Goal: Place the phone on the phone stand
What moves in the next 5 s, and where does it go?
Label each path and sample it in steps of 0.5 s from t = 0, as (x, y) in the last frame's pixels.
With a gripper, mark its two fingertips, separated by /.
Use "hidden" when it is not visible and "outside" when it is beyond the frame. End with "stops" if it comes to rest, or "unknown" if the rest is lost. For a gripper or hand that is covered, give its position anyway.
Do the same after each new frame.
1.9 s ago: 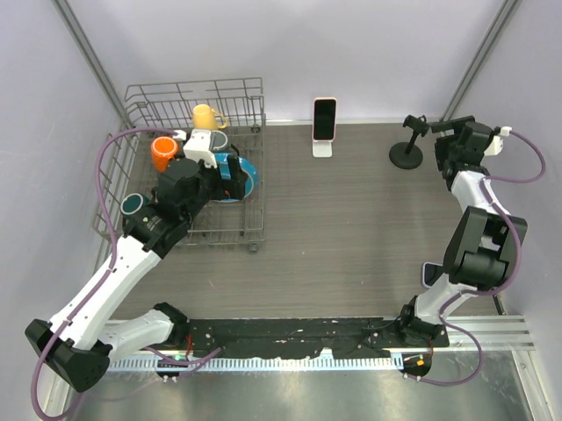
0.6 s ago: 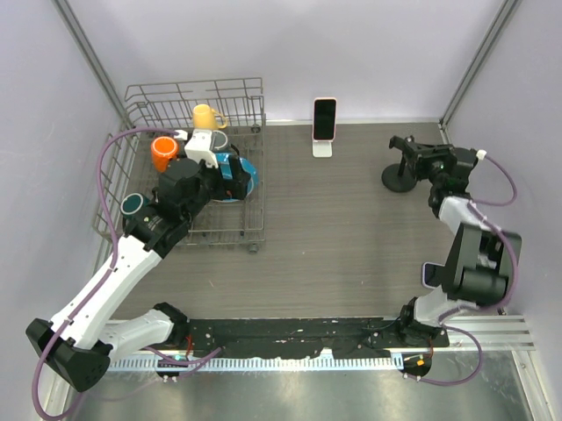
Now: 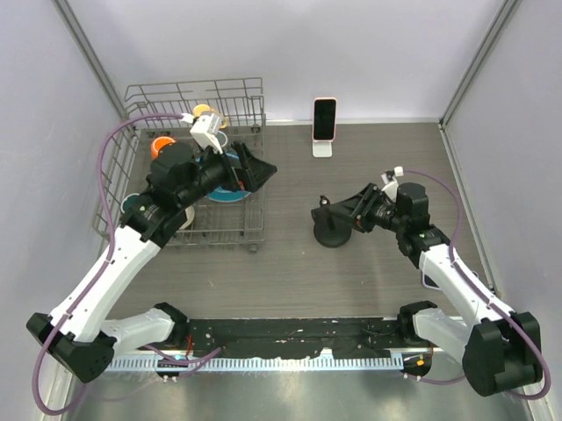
phone in lavender case: (450, 279) (450, 279) (450, 279) (450, 279) (450, 279) (449, 275) (440, 252) (431, 228) (428, 221) (426, 214) (420, 214)
robot's left gripper: (249, 163)/(275, 166) (263, 182)/(286, 187) (260, 183)/(284, 189) (258, 181)/(282, 188) (260, 183)/(285, 191) stops
robot's right gripper: (331, 208)/(336, 214) (326, 214)/(338, 223) (355, 203)/(377, 211) (428, 220)/(451, 247) (460, 264)/(464, 296) (455, 269)/(451, 299) (442, 232)/(448, 261) (400, 215)/(418, 237) (425, 213)/(434, 240) (418, 199)/(434, 222) (412, 203)/(432, 221)

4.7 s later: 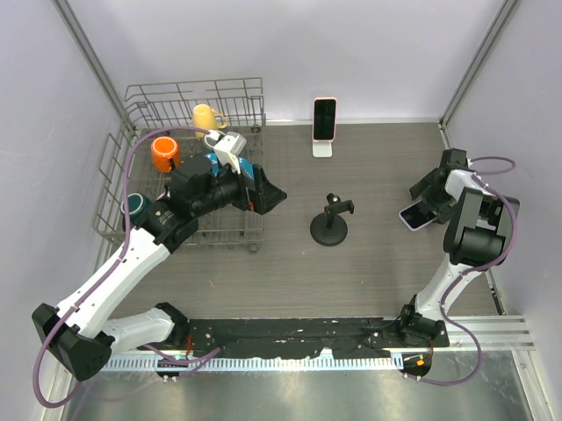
phone in lavender case: (425, 211) (415, 216) (406, 221) (404, 223) (409, 212) (401, 178) (384, 178) (381, 184) (370, 190) (345, 202) (340, 217)
robot's left gripper: (261, 185)/(286, 194) (262, 185)/(286, 194) (261, 185)/(286, 194) (259, 185)/(285, 194) (259, 184)/(285, 194) (281, 187)/(302, 196) (342, 198)/(364, 207) (364, 202)/(375, 207) (363, 207)/(366, 209) (333, 216)/(336, 218) (330, 238)/(332, 240)
robot's right gripper: (414, 202)/(434, 222) (414, 206)/(428, 219) (403, 211)/(422, 223) (398, 213)/(419, 226) (404, 201)/(425, 214) (396, 167)/(420, 178) (375, 169)/(394, 179) (372, 177)/(389, 188) (365, 183)/(381, 192) (349, 190)/(361, 192) (345, 205)/(348, 197)

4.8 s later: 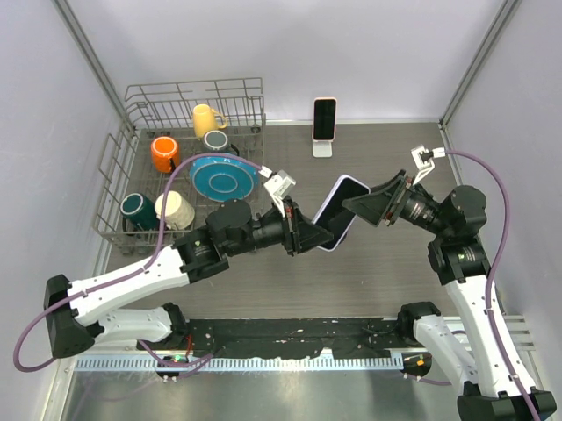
black round-base phone stand: (330, 222) (330, 222) (330, 222) (330, 222) (330, 222) (330, 222) (330, 222) (330, 222) (330, 222) (315, 236) (312, 244)
phone in lavender case: (340, 212) (340, 226) (341, 239) (339, 239) (339, 242) (342, 227) (399, 208) (412, 218) (387, 226) (368, 235) (346, 249)
robot's left gripper: (330, 232)/(332, 234) (330, 248)/(331, 250) (330, 256)/(331, 259) (328, 256)/(329, 259) (327, 258)/(328, 261) (319, 240)/(329, 255) (298, 221)/(322, 226) (315, 216)/(333, 221) (325, 211)/(328, 212) (308, 215)/(308, 215) (300, 230)/(300, 230)
robot's right gripper: (345, 201)/(352, 194) (347, 216)/(346, 209) (347, 226)/(346, 223) (348, 233)/(345, 219) (349, 230)/(346, 222) (349, 216)/(350, 213) (421, 195)/(424, 197) (415, 206)/(419, 206) (390, 213)/(394, 213) (373, 220)/(377, 220) (348, 233)/(351, 232)

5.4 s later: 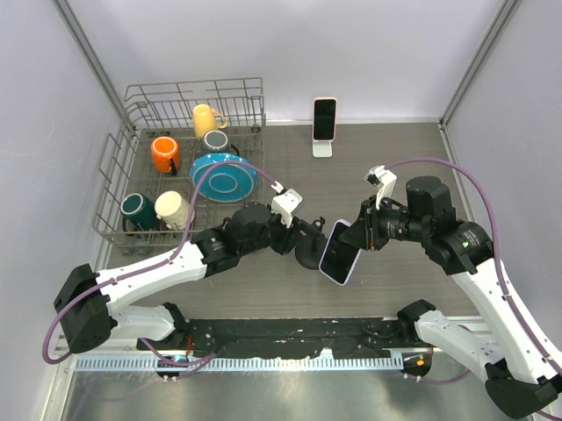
black round-base phone stand: (312, 246) (312, 246) (313, 247) (313, 250) (313, 254) (313, 257) (306, 249) (306, 245) (321, 241) (333, 239) (334, 239)
phone in lavender case: (341, 252) (332, 256) (320, 250) (306, 244) (295, 243) (293, 243) (299, 236) (302, 235) (317, 232) (330, 228) (329, 224)
robot's left gripper: (295, 228)/(303, 236) (297, 227)/(303, 232) (301, 225)/(302, 227) (299, 227)/(299, 228) (300, 228)/(300, 229) (301, 232)/(301, 232) (293, 224)/(294, 224) (289, 219)/(290, 219) (283, 221)/(283, 221) (251, 224)/(271, 227) (274, 221)/(300, 233)
robot's right gripper: (340, 237)/(343, 235) (330, 241)/(333, 239) (321, 234)/(323, 232) (301, 238)/(302, 235) (290, 239)/(291, 235) (289, 236)/(289, 232) (300, 229)/(301, 225) (306, 221)/(310, 218) (307, 217)/(311, 215) (328, 215)/(332, 213) (329, 222)/(346, 213)

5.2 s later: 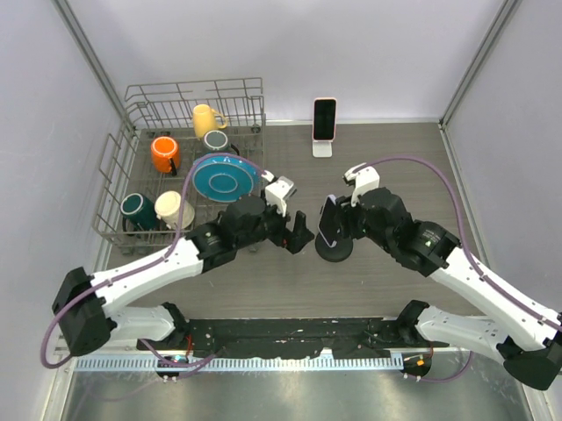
black round-base phone stand: (335, 239) (340, 240) (341, 240) (344, 244) (348, 252) (338, 251) (329, 250) (318, 249) stops
phone in lavender case: (329, 221) (339, 226) (341, 228) (345, 233) (351, 240) (340, 240) (329, 240) (317, 239) (316, 237) (317, 237) (323, 237)
robot's left gripper: (289, 217)/(312, 233) (312, 208)/(328, 224) (331, 213)/(338, 228) (336, 228)/(337, 230) (336, 234)/(341, 242) (331, 232)/(339, 243) (318, 232)/(326, 244) (289, 236)/(297, 249) (277, 242)/(287, 256) (267, 237)/(281, 252) (250, 226)/(276, 238)
robot's right gripper: (338, 217)/(353, 211) (347, 219)/(361, 212) (347, 221)/(363, 214) (343, 220)/(368, 215) (353, 224)/(383, 222) (341, 238)/(364, 231) (343, 233)/(346, 232) (314, 236)/(316, 233) (310, 239)/(317, 227) (323, 227)/(346, 221) (335, 229)/(361, 237)

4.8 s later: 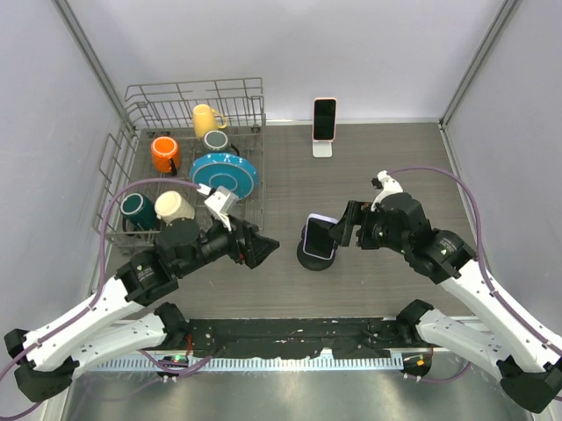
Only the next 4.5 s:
black round-base phone stand: (316, 248) (319, 248) (319, 247) (320, 246) (321, 245) (334, 208) (346, 170) (356, 142) stops
phone in lavender case: (321, 237) (325, 238) hidden hidden hidden hidden hidden hidden (364, 121) (364, 121)
robot's left gripper: (258, 228)/(279, 242) (250, 226)/(277, 236) (248, 225)/(275, 236) (248, 231)/(274, 242) (246, 230)/(272, 242) (248, 229)/(275, 240) (253, 228)/(280, 239) (252, 223)/(278, 233) (247, 224)/(272, 233) (245, 227)/(271, 235)
robot's right gripper: (332, 232)/(357, 232) (322, 228)/(350, 236) (310, 232)/(342, 235) (312, 227)/(344, 232) (319, 221)/(350, 225) (361, 168)/(390, 173) (357, 117)/(382, 121) (358, 107)/(383, 111) (356, 109)/(382, 111) (358, 96)/(386, 98)

